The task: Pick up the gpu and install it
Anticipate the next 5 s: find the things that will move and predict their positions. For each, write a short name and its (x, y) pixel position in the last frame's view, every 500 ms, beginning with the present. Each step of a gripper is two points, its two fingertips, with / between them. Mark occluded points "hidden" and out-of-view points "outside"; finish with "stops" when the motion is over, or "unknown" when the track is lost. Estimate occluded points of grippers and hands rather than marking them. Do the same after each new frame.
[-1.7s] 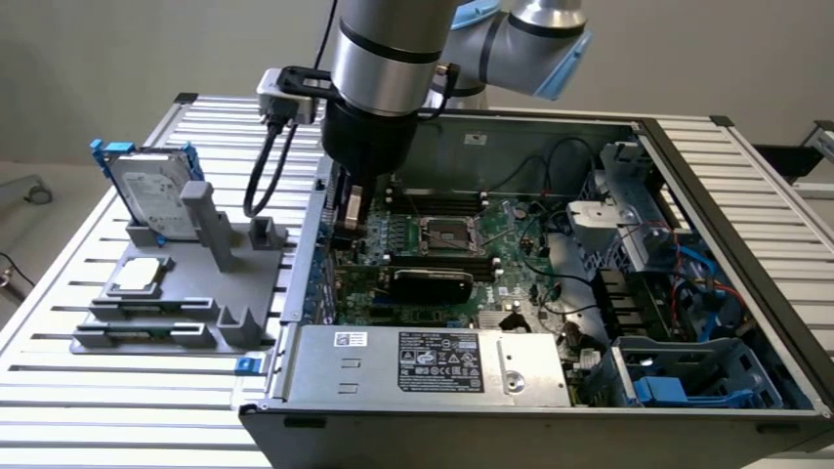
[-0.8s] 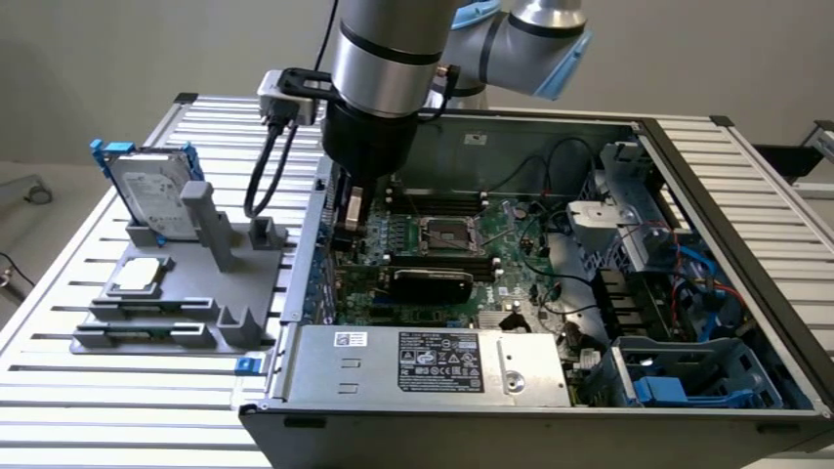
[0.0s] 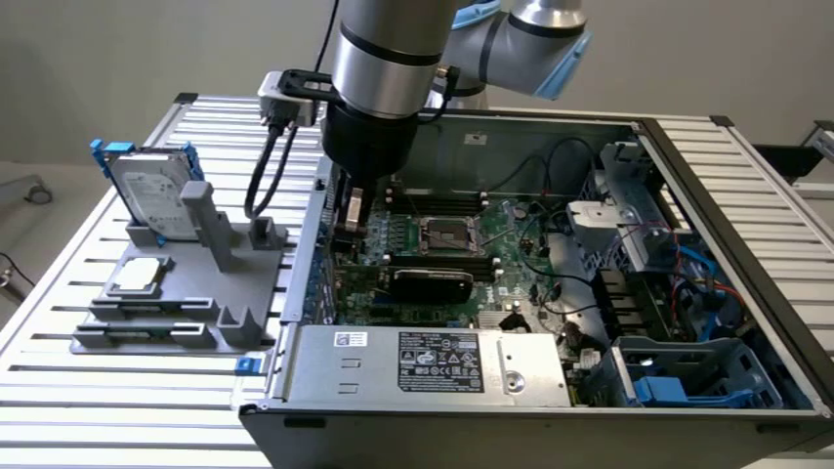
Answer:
gripper: (341, 248)/(341, 248) (340, 247)/(339, 248) (338, 247)/(338, 247) (338, 247)/(338, 248) (338, 249)/(338, 249) (338, 250)/(338, 250) (340, 248)/(340, 249) (346, 245)/(346, 246) (357, 245)/(357, 245) (369, 245)/(369, 246) (383, 245)/(383, 246)

